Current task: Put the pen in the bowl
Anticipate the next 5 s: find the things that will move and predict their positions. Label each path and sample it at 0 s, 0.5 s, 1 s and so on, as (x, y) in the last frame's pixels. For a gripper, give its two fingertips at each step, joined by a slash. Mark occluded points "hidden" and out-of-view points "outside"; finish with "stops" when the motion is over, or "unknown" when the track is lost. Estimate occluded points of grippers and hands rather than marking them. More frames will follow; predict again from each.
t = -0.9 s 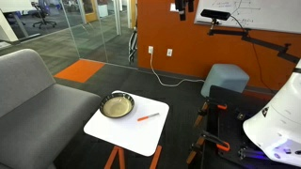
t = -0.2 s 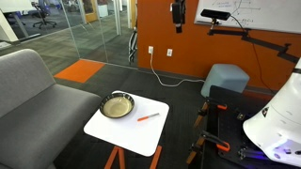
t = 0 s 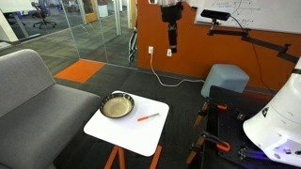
orange and gray pen: (148, 117) (148, 117) (148, 117) (148, 117) (148, 117) (148, 117) (147, 116) (147, 112) (144, 104) (131, 102) (123, 104)
gripper: (174, 42)/(174, 51) (159, 76)/(165, 86) (156, 81)/(164, 91) (152, 100)/(162, 109) (144, 106)/(153, 115) (144, 112)/(151, 120) (145, 114)/(147, 117) (146, 113)/(146, 115) (144, 103)/(146, 104) (131, 99)/(133, 101) (119, 105)/(120, 106)

